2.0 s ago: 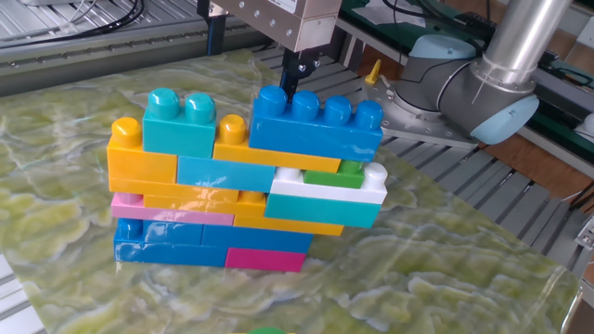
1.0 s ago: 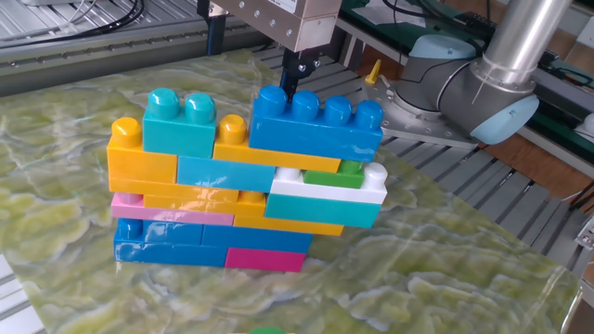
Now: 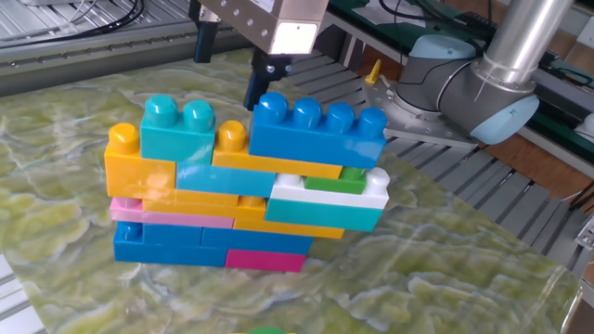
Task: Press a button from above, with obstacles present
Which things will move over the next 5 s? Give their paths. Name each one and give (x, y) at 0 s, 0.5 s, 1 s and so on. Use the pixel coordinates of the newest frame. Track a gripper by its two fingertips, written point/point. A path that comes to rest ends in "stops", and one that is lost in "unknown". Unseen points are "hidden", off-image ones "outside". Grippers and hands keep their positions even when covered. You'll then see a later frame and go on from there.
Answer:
gripper: (224, 89)/(220, 86) (223, 87)/(219, 84) (224, 84)/(220, 81) (223, 80)/(219, 77) (223, 81)/(219, 78) (226, 82)/(222, 79) (222, 82)/(217, 79) (218, 79)/(214, 76) (222, 51)/(217, 48) (237, 47)/(231, 43) (245, 80)/(238, 76)

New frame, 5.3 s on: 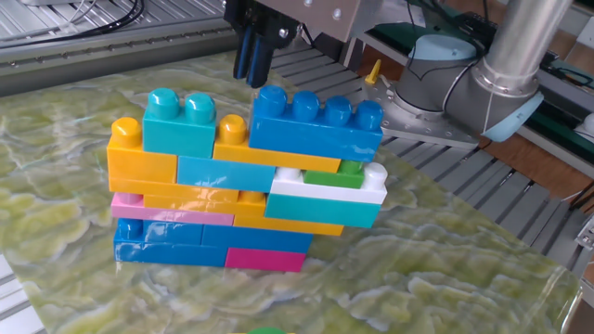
gripper: (248, 81)/(241, 77) (243, 76)/(235, 72) (234, 118)/(225, 114) (236, 201)/(227, 197) (230, 258)/(221, 254) (239, 301)/(230, 297) (254, 327)/(245, 324) outside outside outside outside

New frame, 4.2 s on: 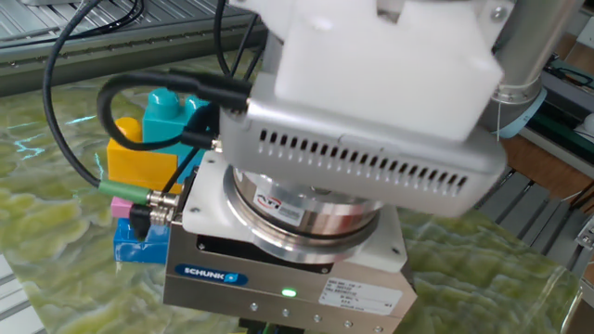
gripper: outside outside outside (278, 331)/(269, 329) (292, 332)/(284, 332) outside outside outside outside outside outside

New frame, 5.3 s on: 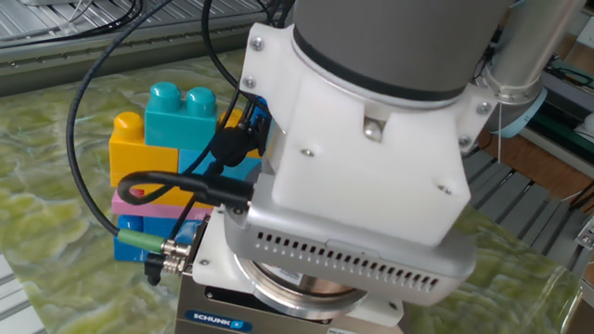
gripper: outside outside outside outside outside/(272, 332) (270, 322)/(261, 320) (263, 307)/(255, 305) (263, 303)/(254, 300) (260, 307)/(251, 304) (256, 307)/(248, 304) (252, 311)/(243, 308)

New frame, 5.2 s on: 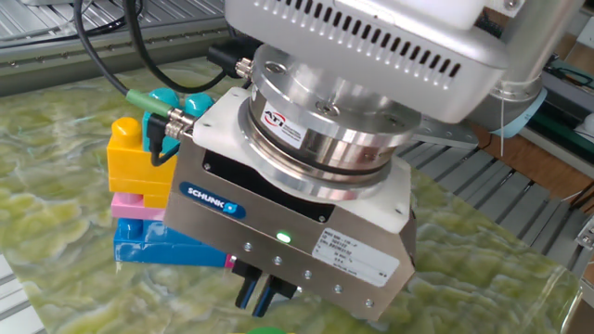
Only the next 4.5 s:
gripper: (253, 309)/(244, 305) (260, 285)/(252, 281) (246, 199)/(237, 196) (215, 133)/(206, 130) (193, 103)/(186, 100) (188, 91)/(181, 88) (183, 88)/(176, 84) (195, 92)/(188, 88) (168, 70)/(161, 67) (124, 57)/(119, 55)

